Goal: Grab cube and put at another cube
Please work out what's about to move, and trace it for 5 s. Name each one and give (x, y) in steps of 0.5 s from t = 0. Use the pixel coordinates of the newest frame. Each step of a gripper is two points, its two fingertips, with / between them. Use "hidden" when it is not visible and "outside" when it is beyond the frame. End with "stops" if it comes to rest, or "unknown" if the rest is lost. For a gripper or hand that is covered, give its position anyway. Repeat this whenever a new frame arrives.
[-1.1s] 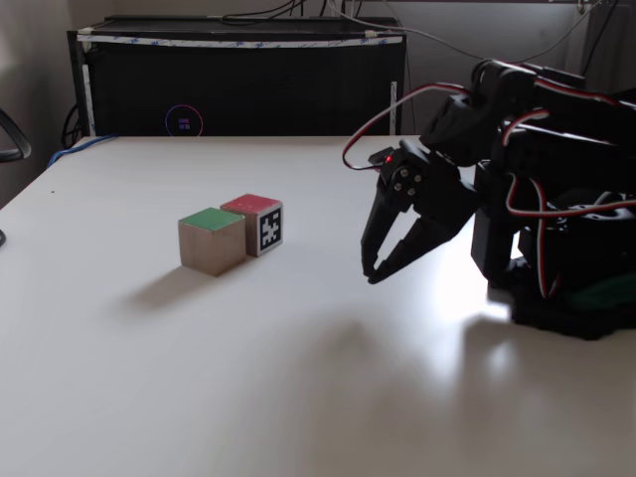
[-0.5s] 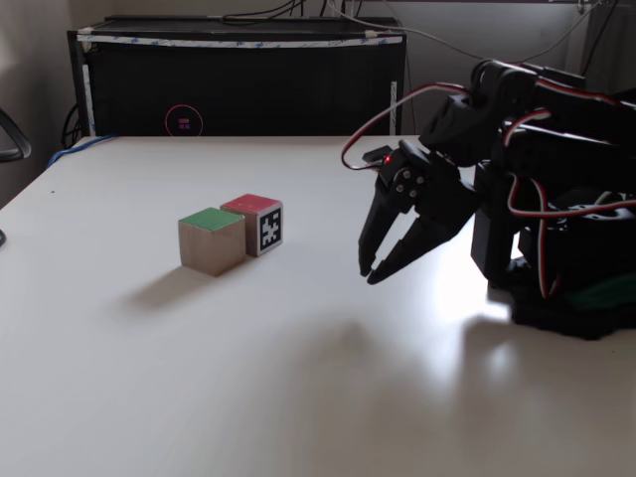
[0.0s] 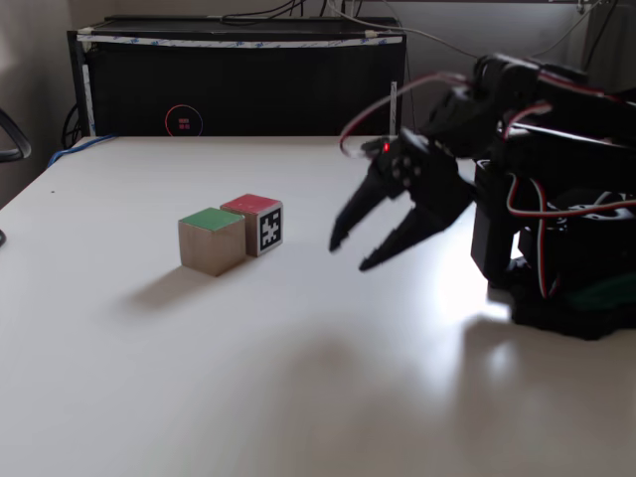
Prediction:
green-topped wooden cube: (212, 241) (212, 241) (212, 241) (212, 241) (212, 241) (212, 241) (212, 241) (217, 241) (221, 232) (227, 203) (239, 161)
gripper: (359, 271)/(336, 256) (312, 216)/(267, 177) (261, 211)/(203, 173) (258, 188)/(202, 159) (252, 205)/(200, 180) (236, 228)/(187, 205) (234, 252)/(189, 233) (229, 257)/(197, 244) (230, 255)/(202, 243) (237, 211)/(205, 197) (253, 179)/(221, 165)

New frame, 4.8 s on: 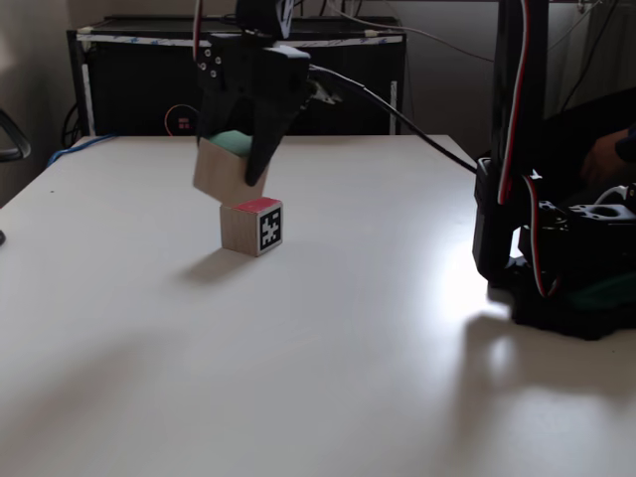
green-topped wooden cube: (232, 169) (250, 148) (260, 157) (262, 172) (252, 180) stops
gripper: (246, 185)/(212, 170) (262, 164)/(231, 150) (273, 171)/(246, 159) (273, 186)/(246, 176) (264, 194)/(236, 184) (263, 190)/(233, 180) (266, 187)/(228, 174) (266, 117)/(215, 91) (343, 12)/outside (342, 98)/(302, 14) (342, 203)/(323, 180)

